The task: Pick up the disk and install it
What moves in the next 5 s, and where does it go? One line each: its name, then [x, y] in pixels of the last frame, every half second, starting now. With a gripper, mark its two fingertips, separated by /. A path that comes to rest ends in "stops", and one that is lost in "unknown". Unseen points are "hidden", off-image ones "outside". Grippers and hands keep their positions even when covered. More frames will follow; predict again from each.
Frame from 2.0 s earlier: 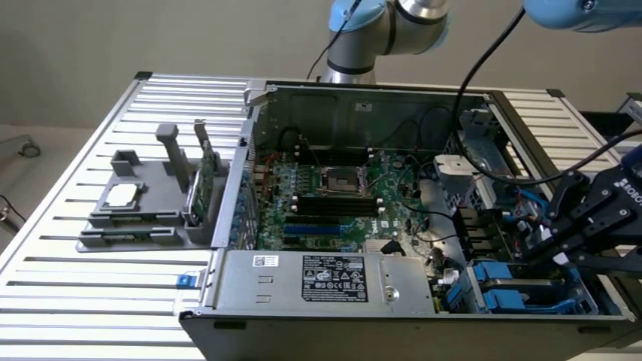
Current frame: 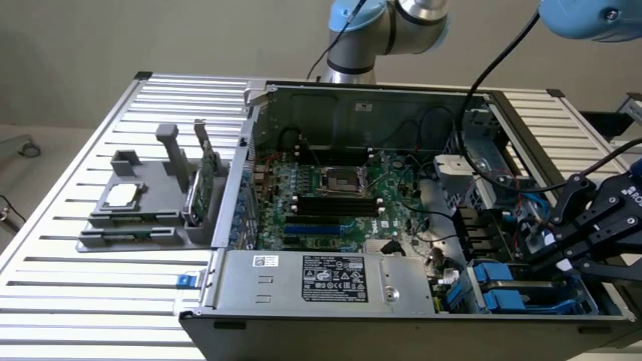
gripper: [538, 272]/[535, 267] [539, 272]/[536, 267] [538, 273]/[535, 267] [538, 272]/[535, 267] [539, 276]/[533, 262] [545, 280]/[532, 254] [546, 278]/[532, 252] [541, 279]/[527, 252] [534, 281]/[521, 253] [522, 280]/[512, 256] [508, 274]/[504, 266]

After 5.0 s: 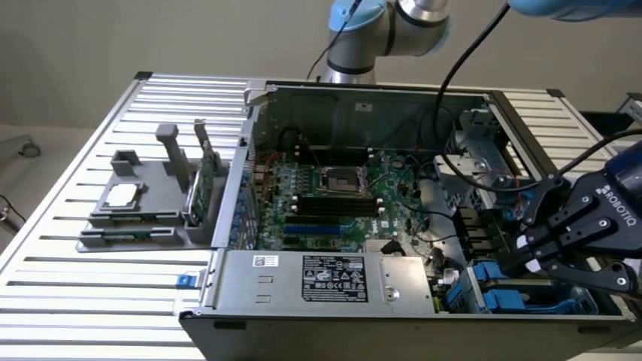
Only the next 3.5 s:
gripper: [508, 274]/[504, 266] [497, 269]/[497, 269] [489, 269]/[489, 269] [489, 269]/[489, 269] [489, 269]/[489, 269] [487, 269]/[487, 269] [482, 268]/[482, 268] [482, 267]/[481, 267]

